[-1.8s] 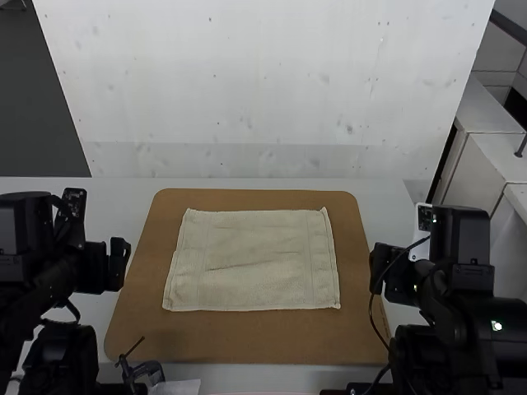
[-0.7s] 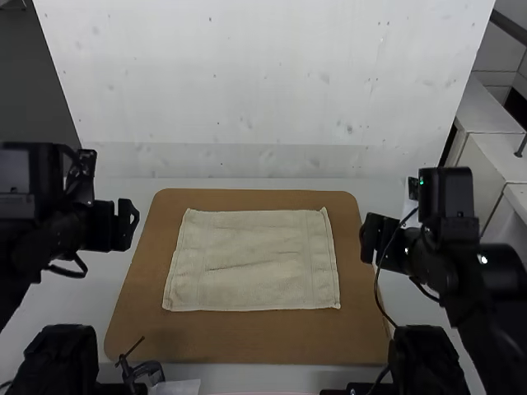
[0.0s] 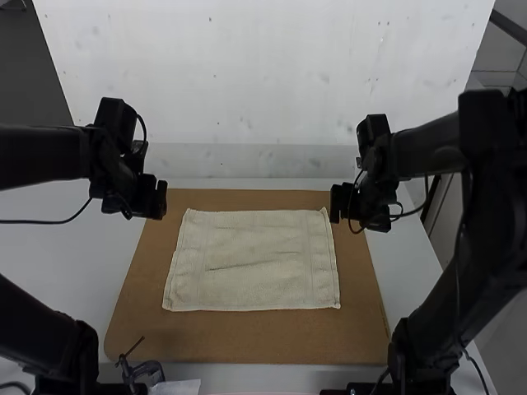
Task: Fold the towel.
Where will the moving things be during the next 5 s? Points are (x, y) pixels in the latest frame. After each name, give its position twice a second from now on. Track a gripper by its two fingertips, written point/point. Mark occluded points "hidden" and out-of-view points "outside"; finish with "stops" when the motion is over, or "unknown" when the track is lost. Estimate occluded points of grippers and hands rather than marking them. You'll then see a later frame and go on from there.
beige towel: (254, 259) (254, 259) (254, 259) (254, 259) (254, 259) (254, 259) (255, 257) (256, 253) (258, 249) (259, 249) (259, 256)
left gripper: (155, 211)/(160, 211) (159, 203)/(164, 204) (163, 202)/(168, 203) (165, 204)/(181, 207) (170, 209)/(200, 214) (182, 218)/(195, 220) (189, 211)/(192, 212) (186, 210)/(190, 211) (182, 216)/(186, 217) (178, 226)/(183, 227) (178, 242)/(182, 242)
right gripper: (333, 221)/(347, 221) (319, 218)/(341, 220) (314, 217)/(332, 218) (320, 217)/(324, 217) (320, 217)/(324, 217) (320, 217)/(324, 217) (322, 214)/(326, 214) (327, 211)/(331, 211) (333, 210)/(337, 210) (336, 216)/(340, 216) (336, 232)/(340, 232)

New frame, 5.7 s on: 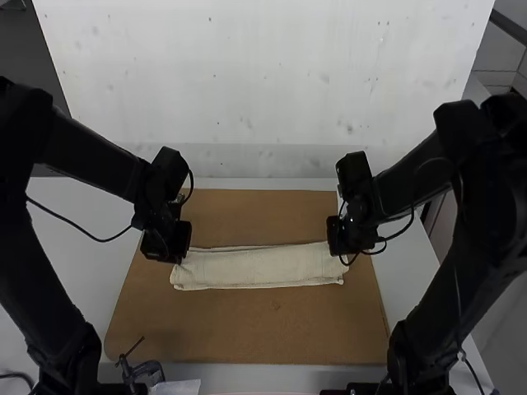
beige towel: (259, 266) (259, 264) (259, 265) (259, 265) (259, 265) (268, 264) (305, 260) (306, 257) (293, 254) (285, 252) (282, 252)
left gripper: (177, 263)/(181, 264) (181, 250)/(185, 251) (178, 257)/(186, 258) (161, 235)/(188, 238) (157, 228)/(184, 230) (154, 226)/(181, 228) (153, 225)/(180, 227) (150, 228)/(177, 230) (147, 228)/(175, 230) (144, 230)/(171, 231) (141, 235)/(168, 235)
right gripper: (337, 255)/(341, 255) (334, 253)/(338, 253) (334, 253)/(338, 253) (333, 258)/(352, 258) (331, 264)/(349, 265) (342, 264)/(346, 263) (373, 257)/(377, 258) (345, 246)/(349, 245) (287, 239)/(291, 238) (260, 237)/(264, 236) (252, 230)/(256, 230)

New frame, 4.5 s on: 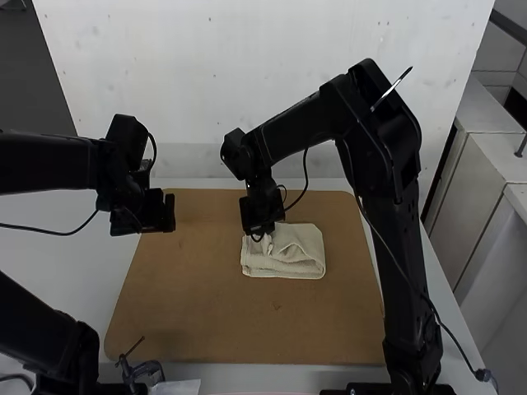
left gripper: (144, 230)/(171, 231) (141, 235)/(168, 235) (141, 237)/(168, 237) (141, 239)/(169, 239) (140, 240)/(168, 241) (139, 238)/(166, 239) (138, 235)/(166, 235) (130, 221)/(157, 220) (113, 197)/(141, 194) (80, 187)/(110, 180) (77, 219)/(107, 213)
right gripper: (260, 237)/(264, 236) (252, 230)/(256, 230) (251, 238)/(255, 237) (251, 245)/(255, 244) (245, 251)/(250, 250) (273, 226)/(284, 226) (314, 189)/(334, 192) (358, 217)/(380, 221) (371, 222)/(397, 228) (372, 223)/(397, 229) (373, 235)/(398, 239)

